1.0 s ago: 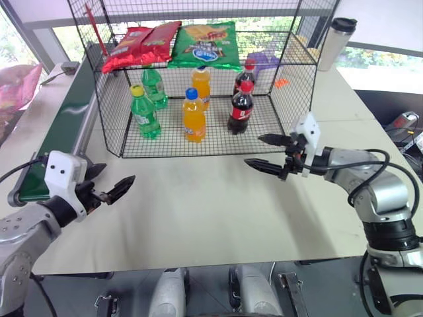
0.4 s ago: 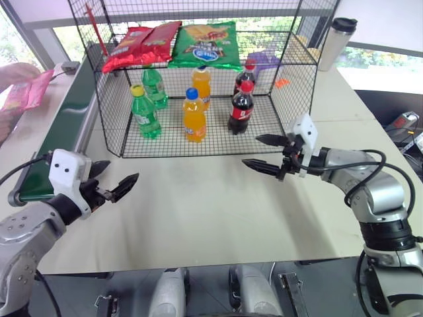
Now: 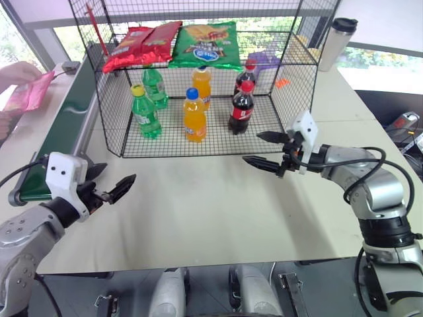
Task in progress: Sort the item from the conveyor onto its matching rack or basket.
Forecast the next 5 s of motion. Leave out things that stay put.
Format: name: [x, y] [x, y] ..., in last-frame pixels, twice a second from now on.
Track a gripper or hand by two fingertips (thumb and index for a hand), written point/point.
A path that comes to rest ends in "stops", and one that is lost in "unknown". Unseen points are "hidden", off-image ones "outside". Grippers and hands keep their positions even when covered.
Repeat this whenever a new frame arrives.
pink chip bag: [28, 94] [42, 74] [81, 68] [77, 85] [68, 106] [55, 133] [49, 150] [45, 149] [39, 129] [35, 107] [79, 61]
left gripper: [108, 164]/[136, 174] [111, 162]/[140, 173] [111, 161]/[140, 171] [102, 152]/[133, 163] outside [7, 155]/[9, 170] [20, 153]/[20, 168] [35, 154]/[34, 160] [20, 136]/[21, 141] outside [33, 1]/[30, 8]
right gripper: [256, 135]/[242, 157] [254, 134]/[239, 157] [253, 135]/[237, 157] [249, 134]/[234, 156] [207, 107]/[194, 134] [200, 110]/[191, 139] [203, 111]/[194, 140] [208, 111]/[198, 140] [212, 107]/[201, 135] [227, 99]/[217, 119] [204, 91]/[201, 104]
hand on the left: [11, 117]/[9, 123] [32, 94]/[25, 101] [72, 81]/[67, 87] outside outside outside outside outside outside outside outside
hand on the right: [34, 79]/[42, 74] [47, 61]/[56, 54] [83, 48]/[91, 44] outside outside outside outside outside outside outside outside

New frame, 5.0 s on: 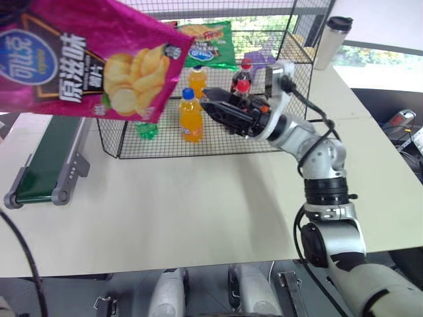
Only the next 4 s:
pink chip bag: [83, 58] [126, 66] [137, 71] [255, 48] [323, 19] [288, 27] [278, 37] [272, 37] [268, 46]
left gripper: [33, 1]/[30, 8] [96, 13]/[93, 18] [106, 24]/[102, 29] [118, 53]/[129, 63] [157, 84]/[176, 95] [166, 105]/[185, 116] [163, 105]/[184, 115] [160, 108]/[181, 118] [153, 114]/[173, 123]
right gripper: [202, 90]/[200, 103] [176, 90]/[166, 94] [169, 92]/[165, 90] [266, 61]/[264, 58] [321, 26]/[319, 23] [285, 29]/[282, 33] [271, 36]/[266, 44] [268, 39]/[246, 63] [268, 45]/[242, 75]

